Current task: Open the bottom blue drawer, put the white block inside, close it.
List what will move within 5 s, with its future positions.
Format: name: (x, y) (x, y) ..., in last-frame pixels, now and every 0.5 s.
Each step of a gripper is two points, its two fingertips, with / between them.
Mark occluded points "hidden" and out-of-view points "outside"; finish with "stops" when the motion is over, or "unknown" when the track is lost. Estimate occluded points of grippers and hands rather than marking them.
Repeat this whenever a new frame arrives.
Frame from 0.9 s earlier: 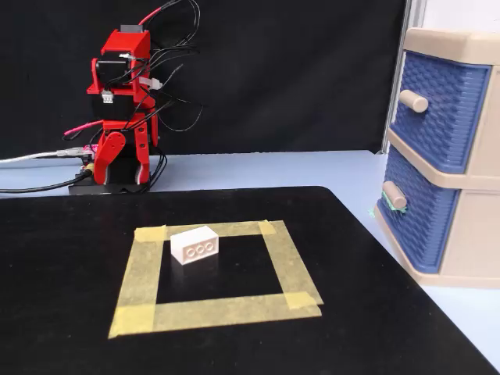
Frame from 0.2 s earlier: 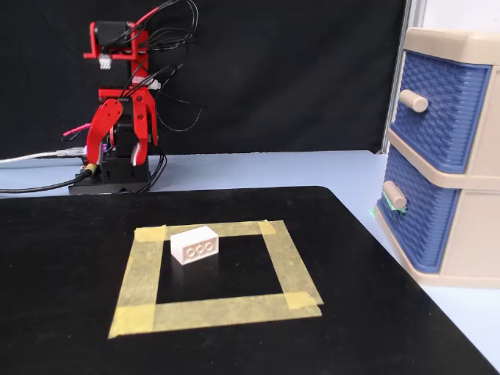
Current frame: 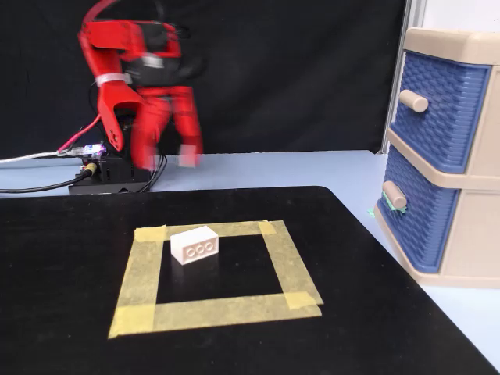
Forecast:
white block: (195, 245) (195, 245) (195, 245) (195, 245) (195, 245) (195, 245) (195, 245) (195, 245) (194, 245) (190, 244) (204, 149)
blue drawer with green-marked handle: (473, 205) (473, 205) (473, 205) (467, 205) (409, 202) (375, 201) stops
red robot gripper: (143, 166)/(190, 165) (306, 204)/(330, 176) (384, 221)/(396, 185) (388, 214)/(396, 190) (326, 212)/(334, 188) (270, 216)/(283, 190) (181, 179)/(213, 176) (180, 214)/(206, 228) (181, 232)/(208, 249) (177, 238)/(204, 257) (188, 162)/(226, 162)

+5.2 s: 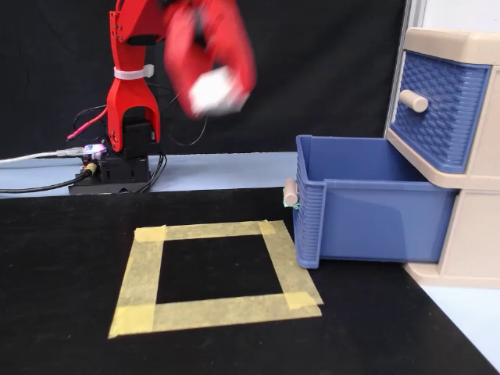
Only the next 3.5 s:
white block: (214, 91) (352, 125) hidden hidden hidden hidden hidden hidden
blue drawer with green-marked handle: (375, 201) (375, 201) (375, 201) (395, 202) (473, 205) stops
red robot gripper: (195, 116)/(241, 103) (334, 145)/(369, 125) (278, 102)/(320, 87) (245, 169)/(287, 168) (337, 194)/(378, 179) (225, 157)/(271, 156) (109, 191)/(148, 191) (104, 184)/(144, 187)

